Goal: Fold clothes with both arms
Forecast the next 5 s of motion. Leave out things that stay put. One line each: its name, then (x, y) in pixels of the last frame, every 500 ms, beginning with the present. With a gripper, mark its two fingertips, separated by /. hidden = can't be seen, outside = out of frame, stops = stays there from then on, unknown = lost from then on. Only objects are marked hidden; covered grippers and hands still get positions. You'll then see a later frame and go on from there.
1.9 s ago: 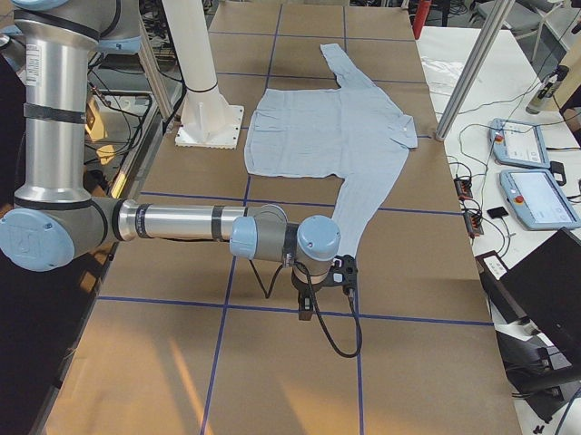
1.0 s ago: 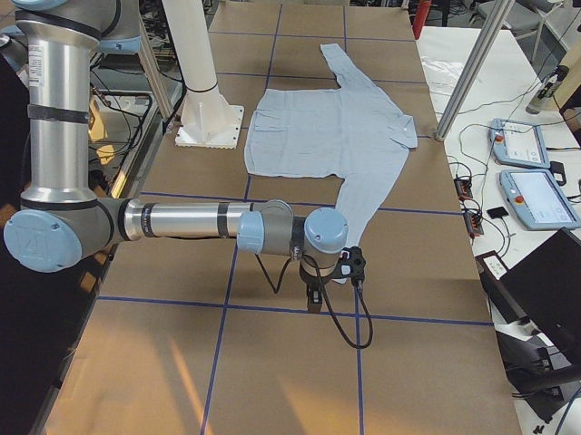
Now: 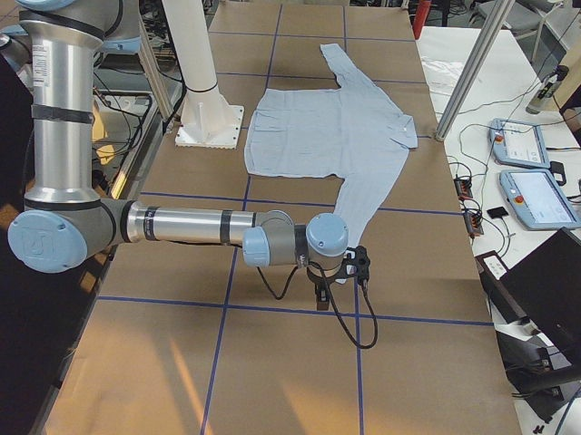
light blue long-sleeved shirt: (335, 142) (335, 142) (335, 142) (335, 142) (335, 142) (335, 142) (335, 142) (335, 141) (335, 138) (334, 133) (333, 129)
robot's right gripper: (321, 269)/(322, 300) (324, 265)/(325, 294) (323, 258)/(323, 283) (321, 256)/(323, 278) (320, 262)/(321, 275) (321, 264)/(321, 274) (321, 268)/(321, 272) (327, 251)/(327, 251) (345, 193)/(345, 194) (363, 127)/(363, 128) (370, 92)/(370, 93)

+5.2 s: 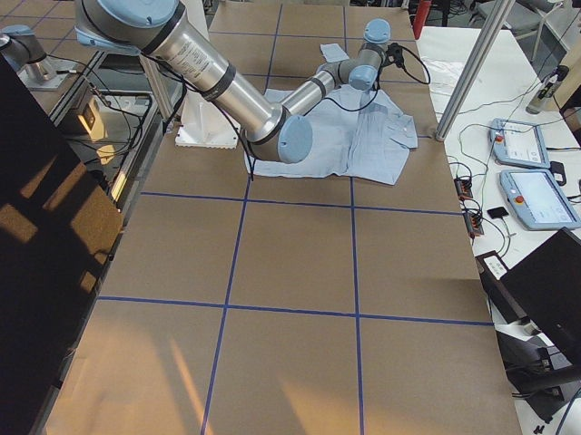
robot's right gripper: (368, 86)/(368, 87) (360, 81)/(360, 81) (354, 86)/(355, 87) (348, 77)/(355, 89) (349, 85)/(354, 100) (351, 97)/(351, 112) (351, 103)/(350, 118) (352, 103)/(351, 117) (352, 95)/(352, 110) (346, 78)/(347, 93) (346, 64)/(347, 80)

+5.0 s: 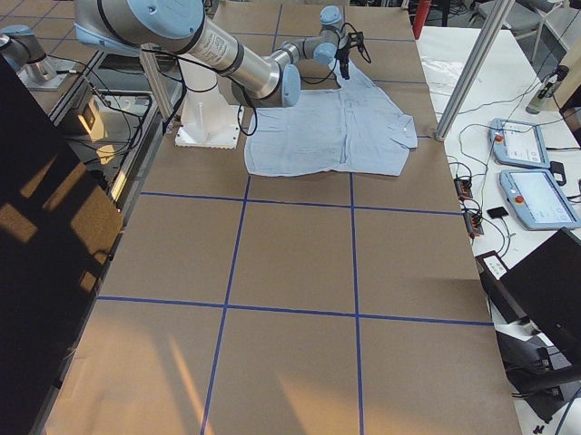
robot's left gripper: outside outside/(331, 5) (322, 21)/(327, 26) (319, 32)/(324, 38) (321, 40)/(326, 45) (322, 42)/(325, 47) (321, 44)/(324, 48) (321, 45)/(324, 48) (323, 46)/(323, 47) (327, 44)/(327, 44) (349, 45)/(349, 45)
robot's right gripper: (347, 64)/(347, 79) (348, 73)/(349, 87) (345, 93)/(349, 109) (343, 103)/(348, 120) (343, 103)/(348, 120) (342, 104)/(347, 121) (342, 104)/(347, 121) (342, 104)/(347, 120) (342, 104)/(347, 120) (343, 107)/(347, 124) (344, 129)/(349, 146)

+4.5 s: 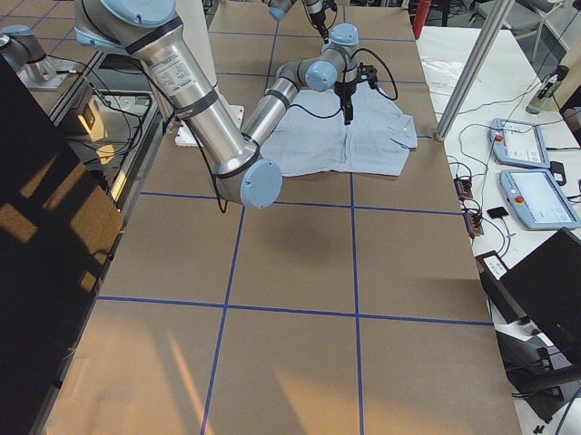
robot's left gripper: (326, 44)/(327, 44) (349, 45)/(349, 45) (374, 55)/(374, 55) (372, 95)/(373, 95) (362, 109)/(362, 110) (352, 121)/(352, 121) (347, 119)/(353, 124) (344, 109)/(351, 114) (326, 78)/(330, 85) (311, 58)/(314, 64) (310, 57)/(312, 63)
robot's right gripper: (343, 107)/(347, 124) (344, 128)/(349, 146) (345, 150)/(352, 168) (345, 156)/(352, 174) (346, 157)/(352, 175) (345, 157)/(352, 175) (345, 157)/(352, 175) (342, 160)/(349, 179) (319, 151)/(321, 171) (282, 147)/(281, 165) (264, 157)/(261, 173)

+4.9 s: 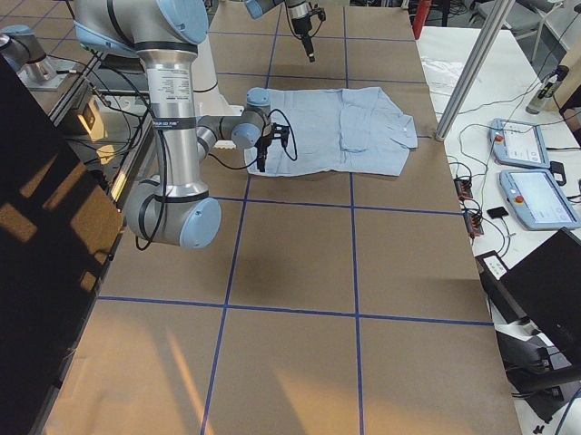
robot's left gripper: (310, 57)/(312, 63) (309, 57)/(312, 63) (309, 57)/(312, 63) (310, 57)/(312, 63) (310, 57)/(312, 63) (308, 58)/(310, 64) (279, 75)/(282, 83) (263, 82)/(266, 91) (263, 85)/(266, 94) stops
robot's right gripper: (265, 154)/(263, 171) (261, 163)/(259, 178) (260, 168)/(258, 179) (258, 172)/(257, 176) (257, 172)/(257, 175) (258, 169)/(258, 169) (259, 164)/(259, 164) stops

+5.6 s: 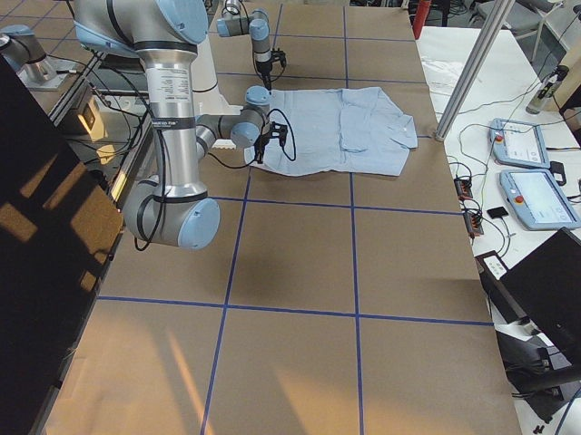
light blue long-sleeved shirt: (331, 132) (331, 132) (331, 132) (332, 132) (332, 131) (334, 131) (337, 131) (339, 131) (341, 130) stops
robot's left gripper: (267, 89)/(269, 95) (269, 89)/(270, 95) (269, 90)/(270, 95) (269, 93)/(270, 93) (273, 90)/(273, 90) (279, 85)/(279, 85) (282, 83)/(282, 83) (281, 82)/(281, 82) (279, 78)/(279, 78) (278, 76)/(278, 76) (286, 67)/(286, 67)
robot's right gripper: (260, 163)/(260, 163) (260, 163)/(260, 163) (260, 164)/(260, 164) (261, 164)/(261, 164) (263, 162)/(263, 162) (273, 157)/(273, 157) (278, 155)/(278, 155) (281, 153)/(281, 153) (283, 150)/(283, 150) (289, 145)/(289, 145) (298, 144)/(298, 144)

